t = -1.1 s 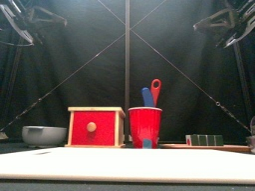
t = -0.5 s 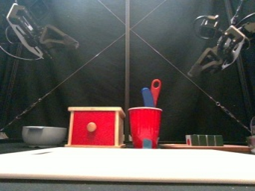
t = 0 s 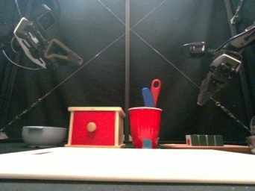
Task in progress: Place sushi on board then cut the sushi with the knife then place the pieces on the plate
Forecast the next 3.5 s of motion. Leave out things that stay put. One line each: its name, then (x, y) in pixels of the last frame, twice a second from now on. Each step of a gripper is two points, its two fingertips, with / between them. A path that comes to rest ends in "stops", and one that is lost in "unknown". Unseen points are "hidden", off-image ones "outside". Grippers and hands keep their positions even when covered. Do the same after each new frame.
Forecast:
green toy sushi roll: (204, 140) (204, 140) (204, 140) (204, 137) (203, 132) (203, 125) (205, 114) (208, 108)
robot's left gripper: (73, 65)/(73, 64) (73, 69)/(73, 69) (73, 69)/(73, 69) (73, 69)/(73, 69) (73, 70)/(73, 70) stops
robot's right gripper: (198, 102)/(195, 105) (197, 117)/(193, 117) (201, 133)/(195, 132) (200, 144)/(194, 142) (200, 144)/(195, 143) (194, 123)/(196, 127) (195, 109)/(202, 117) (187, 101)/(201, 113)

